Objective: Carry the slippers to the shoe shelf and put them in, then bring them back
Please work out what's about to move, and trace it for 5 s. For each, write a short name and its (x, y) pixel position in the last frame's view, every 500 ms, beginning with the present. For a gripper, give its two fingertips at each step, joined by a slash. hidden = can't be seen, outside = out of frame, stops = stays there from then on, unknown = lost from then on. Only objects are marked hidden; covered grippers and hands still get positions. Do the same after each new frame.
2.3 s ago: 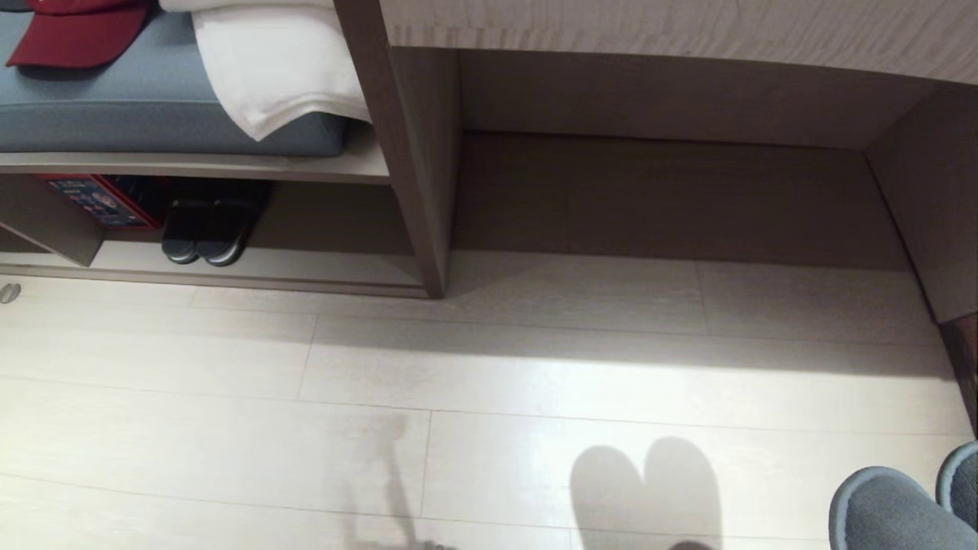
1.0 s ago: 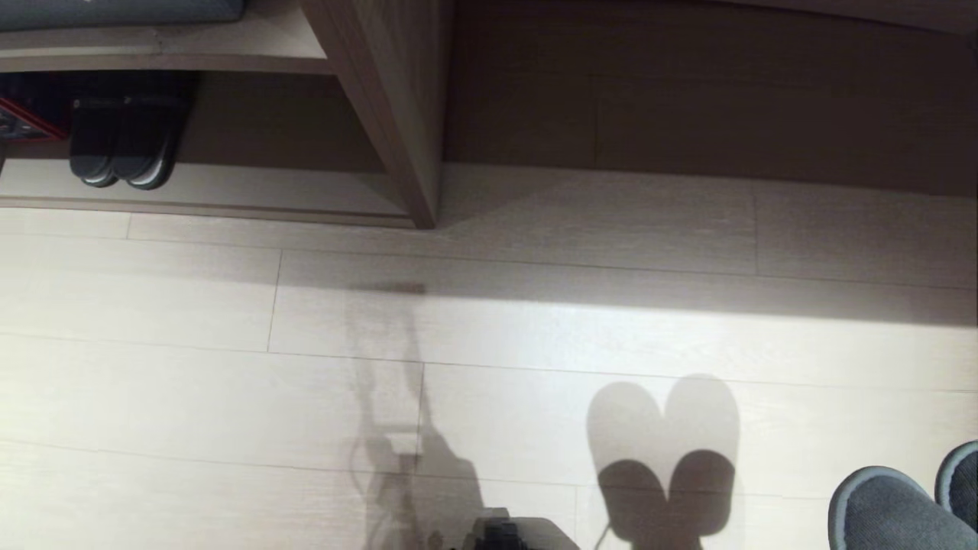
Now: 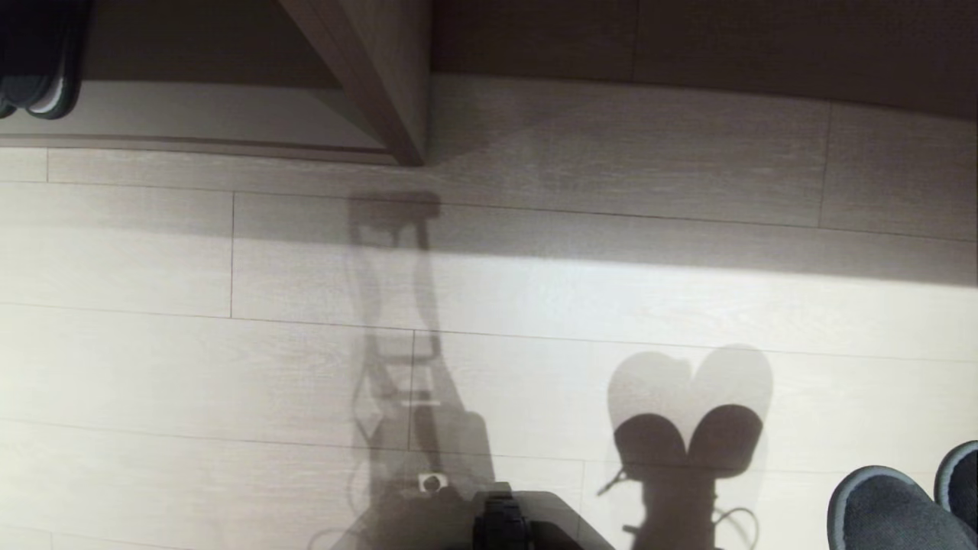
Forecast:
dark grey slipper: (900, 522) (900, 521) (928, 439) (870, 289) (825, 244) (799, 243) (822, 294) (799, 313) (773, 313) (751, 335) (733, 370)
dark grey slipper: (963, 489) (963, 487) (968, 348) (942, 229) (909, 209) (886, 222) (902, 280) (874, 314) (849, 267) (848, 265) (840, 273)
robot's right gripper: outside outside outside (890, 220)/(894, 219) (843, 171)/(847, 170) (817, 195)/(820, 195) (844, 255)/(847, 255) (826, 280)/(862, 280) (800, 279)/(867, 276) (780, 310)/(855, 303) (757, 342)/(830, 335)

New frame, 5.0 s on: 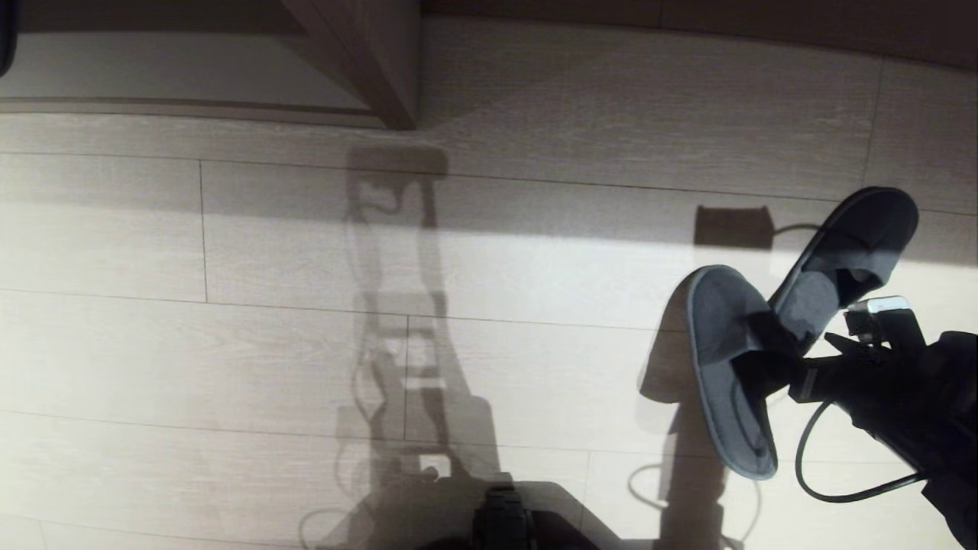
dark grey slipper: (733, 370) (751, 278) (746, 247) (746, 240) (746, 240) (746, 240) (739, 240) (723, 239) (709, 236) (719, 227) (771, 217)
robot's right gripper: (757, 342)/(830, 335) (773, 271)/(855, 265) (810, 231)/(905, 230) (769, 305)/(855, 290) (755, 292)/(794, 283) (791, 267)/(794, 267) (756, 260)/(758, 259) (721, 249)/(723, 248) (695, 241)/(697, 240) (710, 214)/(712, 214) (764, 217)/(766, 217)

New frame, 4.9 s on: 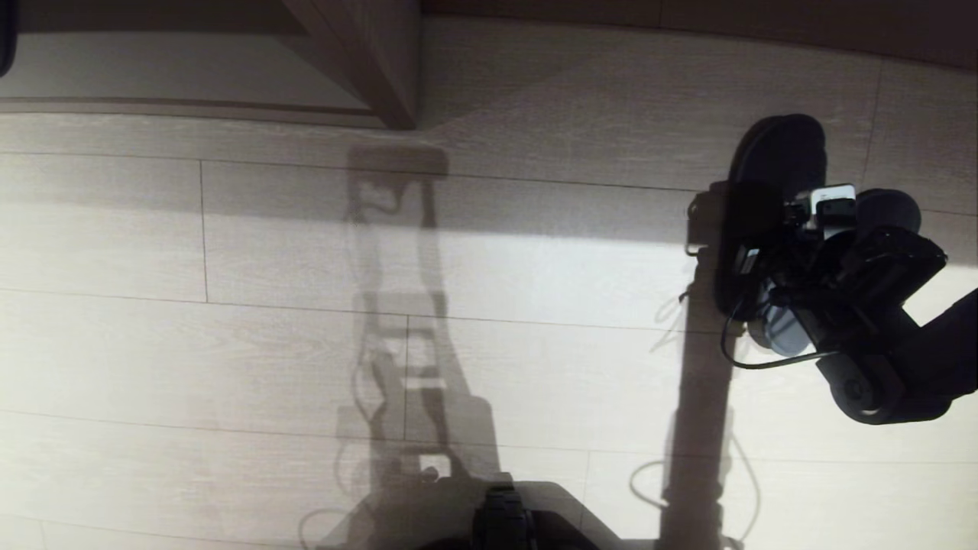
dark grey slipper: (770, 215) (778, 223) (778, 223) (778, 223) (776, 223) (775, 223) (775, 223) (761, 234) (731, 258) (706, 282) (690, 304)
dark grey slipper: (840, 273) (840, 273) (840, 273) (840, 273) (840, 273) (840, 273) (840, 273) (823, 282) (791, 300) (766, 319) (747, 337)
robot's right gripper: (759, 215)/(761, 215) (785, 230)/(787, 230) (786, 245)/(789, 245) (826, 274)/(829, 274) outside outside outside stops

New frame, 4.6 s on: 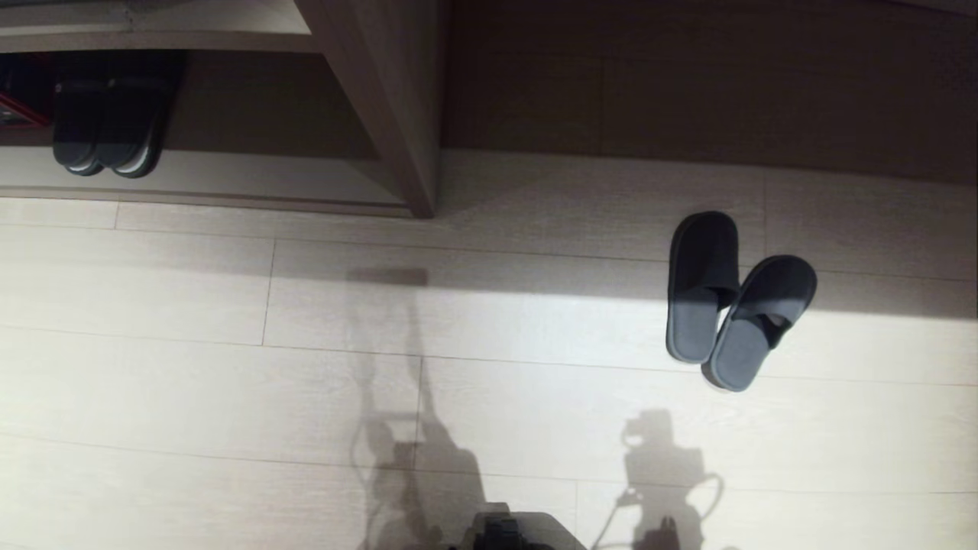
dark grey slipper: (701, 287) (687, 308) (672, 330) (658, 351) (649, 373) (641, 395) (636, 417) (632, 440) (630, 463) (628, 482) (637, 487)
dark grey slipper: (761, 322) (744, 341) (727, 360) (712, 380) (702, 400) (694, 421) (688, 442) (684, 464) (681, 487) (679, 507) (689, 512)

